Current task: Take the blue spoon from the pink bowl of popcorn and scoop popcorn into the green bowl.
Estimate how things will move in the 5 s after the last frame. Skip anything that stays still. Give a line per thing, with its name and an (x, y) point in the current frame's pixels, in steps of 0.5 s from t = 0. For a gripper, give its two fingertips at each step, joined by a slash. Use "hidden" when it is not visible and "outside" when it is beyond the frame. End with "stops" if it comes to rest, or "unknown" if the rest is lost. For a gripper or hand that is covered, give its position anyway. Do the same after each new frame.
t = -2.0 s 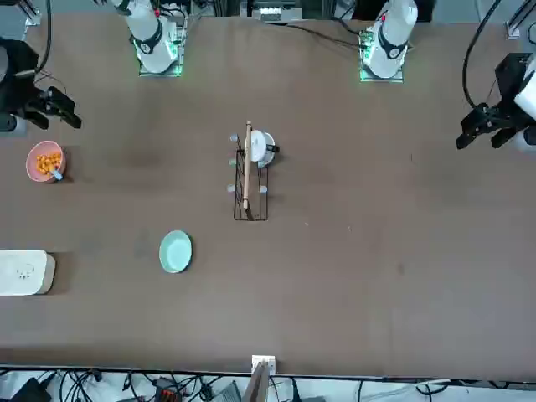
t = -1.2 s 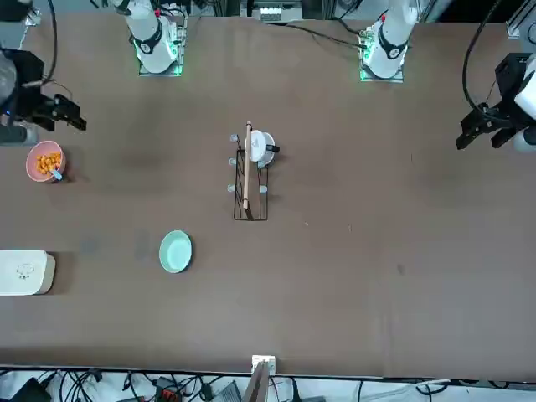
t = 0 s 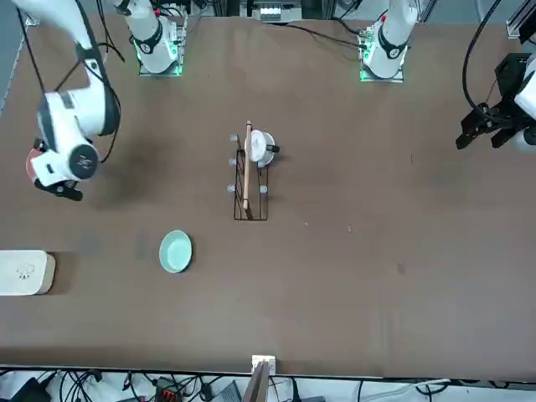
left gripper: (46, 151)/(38, 149) (57, 159)/(55, 171) (53, 166)/(51, 173) (49, 169)/(49, 173) (46, 170)/(46, 173) (46, 170)/(46, 173) (48, 169)/(48, 172) (50, 168)/(49, 171) (50, 168)/(49, 170) (48, 170)/(47, 172) (49, 173)/(48, 176)

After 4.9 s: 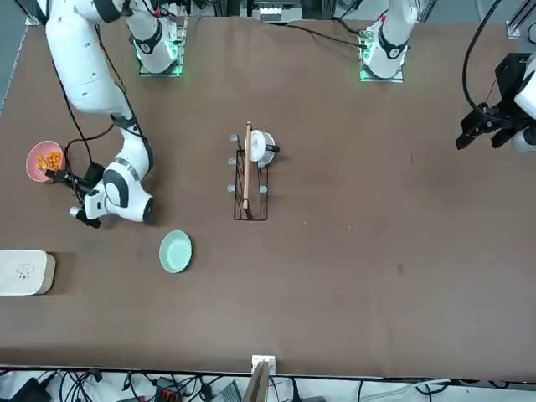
blue spoon: (44, 169) (57, 178) (78, 187) (95, 193) (106, 197) (129, 197) (144, 198) (152, 208) (157, 217) (164, 224) (167, 230)
scoop of orange popcorn: (42, 164) (52, 172) (71, 181) (88, 188) (99, 193) (121, 195) (137, 197) (145, 208) (151, 217) (157, 224) (160, 232)
left gripper: (47, 171)/(46, 174) (59, 180)/(59, 183) (83, 189)/(82, 193) (101, 195)/(100, 199) (113, 198)/(112, 202) (135, 196)/(135, 200) (150, 196)/(150, 200) (158, 204)/(159, 208) (162, 212)/(163, 216) (169, 219)/(171, 223) (172, 224)/(173, 229)

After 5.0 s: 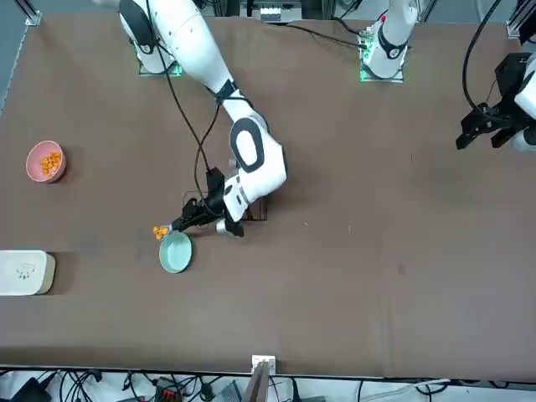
blue spoon: (167, 230) (169, 234) (171, 234) (173, 235) (177, 237) (180, 239) (181, 240) hidden (163, 213) (133, 195) (93, 183)
scoop of orange popcorn: (160, 232) (162, 238) (165, 237) (168, 236) (172, 239) (173, 245) (174, 250) stops
left gripper: (172, 224)/(173, 229) (173, 229)/(176, 232) (174, 228)/(177, 231) (176, 227)/(179, 232) (179, 229)/(182, 233) (180, 233)/(183, 236) (179, 234)/(183, 236) (176, 226)/(178, 229) (162, 216)/(162, 220) (123, 195)/(121, 200) (79, 184)/(77, 188)

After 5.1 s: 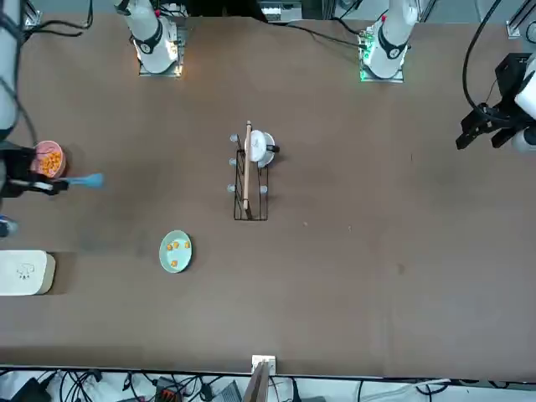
blue spoon: (83, 181) (56, 186) (32, 184) (29, 173) (34, 160) (47, 156) (48, 157) (49, 159) (50, 162) (51, 165) (51, 167)
left gripper: (68, 182)/(66, 186) (43, 185)/(41, 189) (21, 180)/(19, 184) (24, 168)/(22, 172) (34, 157)/(32, 160) (47, 153)/(44, 157) (51, 155)/(48, 159) (54, 156)/(51, 161) (61, 160)/(49, 160) (69, 164)/(48, 159) (77, 162)/(51, 155)

